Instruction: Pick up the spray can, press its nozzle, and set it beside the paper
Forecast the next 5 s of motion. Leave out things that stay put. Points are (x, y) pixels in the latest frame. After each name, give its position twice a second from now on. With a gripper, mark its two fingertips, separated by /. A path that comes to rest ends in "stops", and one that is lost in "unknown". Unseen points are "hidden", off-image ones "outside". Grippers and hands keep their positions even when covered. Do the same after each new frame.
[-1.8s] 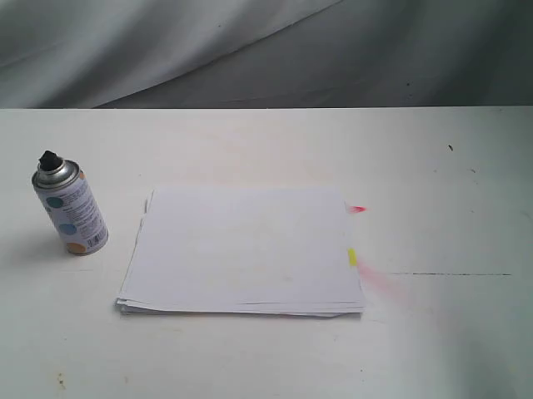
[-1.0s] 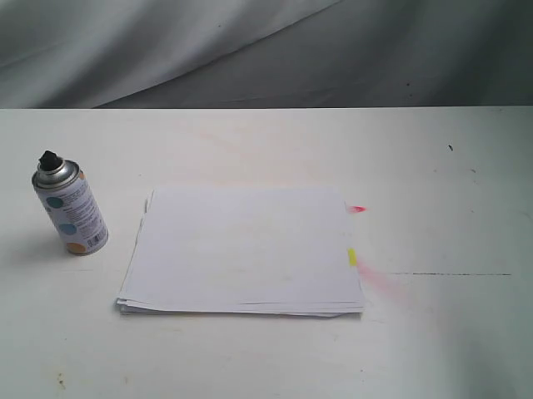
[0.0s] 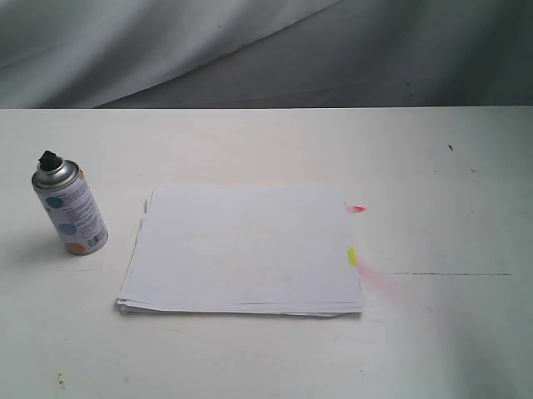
robot's left gripper: outside outside outside outside outside outside/(26, 249) outside/(25, 221) outside/(51, 222) (5, 218)/(60, 208) (16, 209)/(69, 201) (21, 206)/(73, 199)

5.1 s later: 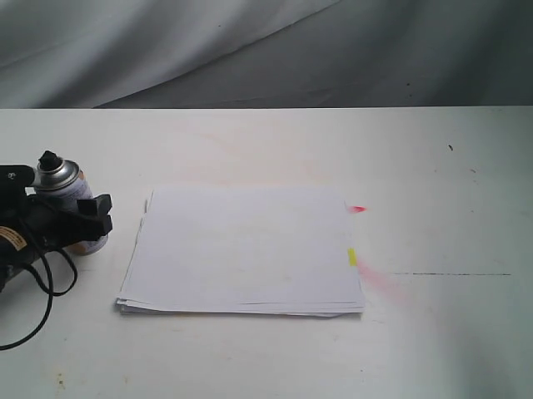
spray can with coloured dots: (72, 206) (72, 206) (80, 206) (100, 180) (121, 155) (158, 170) (185, 183) (193, 179) (200, 175) stops
robot's left gripper: (22, 209)/(74, 202) (28, 216)/(77, 211) (37, 214)/(79, 214) outside/(37, 179) (47, 146)/(90, 176) (108, 159)/(137, 196) (131, 171)/(158, 207) (136, 155)/(157, 195) (142, 152)/(162, 192) stops

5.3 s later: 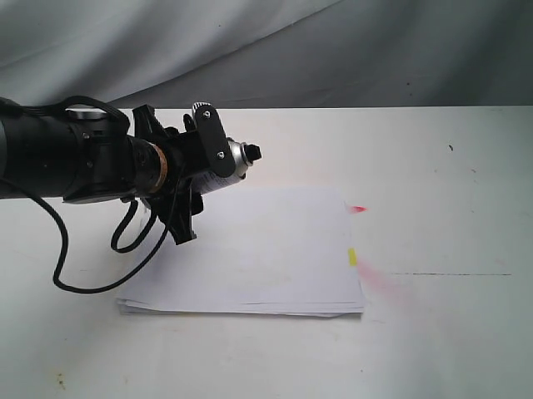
robot's left gripper: (145, 151)/(165, 191) (145, 151)/(165, 191) (149, 150)/(169, 190) (147, 158)/(166, 199) (152, 156)/(171, 197) (153, 157)/(172, 197) (148, 161)/(167, 202) (148, 161)/(167, 202) (148, 161)/(167, 202) (156, 159)/(175, 200) (156, 159)/(175, 200)
robot's right gripper: outside (424, 35)/(424, 35) (347, 135)/(347, 135) (280, 146)/(280, 146) (267, 151)/(267, 151) (257, 156)/(257, 156) (248, 162)/(248, 162) (248, 162)/(248, 162) (250, 161)/(250, 161) (276, 151)/(276, 151) (281, 148)/(281, 148)

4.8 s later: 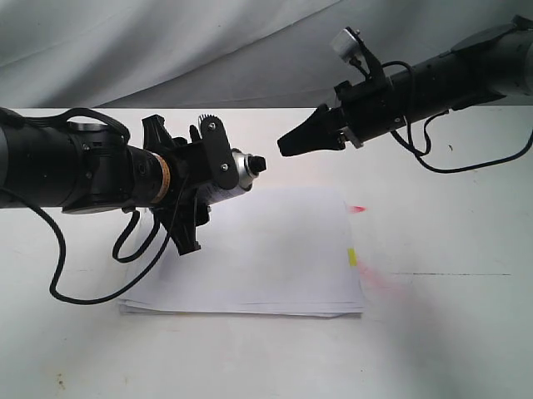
spray can with coloured dots: (209, 183) (209, 183) (188, 139) (175, 112) hidden hidden (4, 209) (14, 213) (23, 221) stops
robot's left gripper: (156, 159)/(175, 200) (156, 159)/(175, 200) (159, 158)/(179, 199) (14, 38)/(71, 62) outside outside outside outside/(11, 217) outside/(26, 231) stops
robot's right gripper: (281, 148)/(281, 148) (289, 144)/(289, 144) (376, 16)/(376, 16) outside outside outside outside stops

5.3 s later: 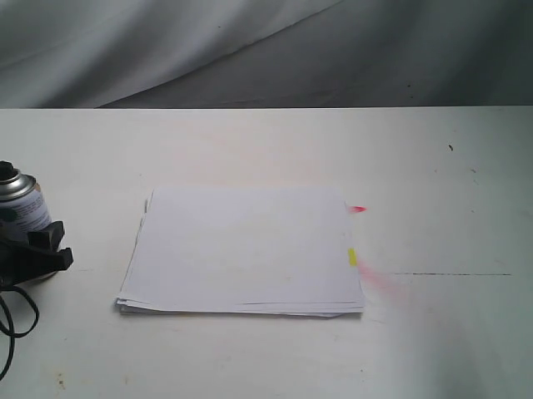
robot's left gripper: outside/(27, 231) outside/(36, 229) outside outside outside outside outside outside outside stops

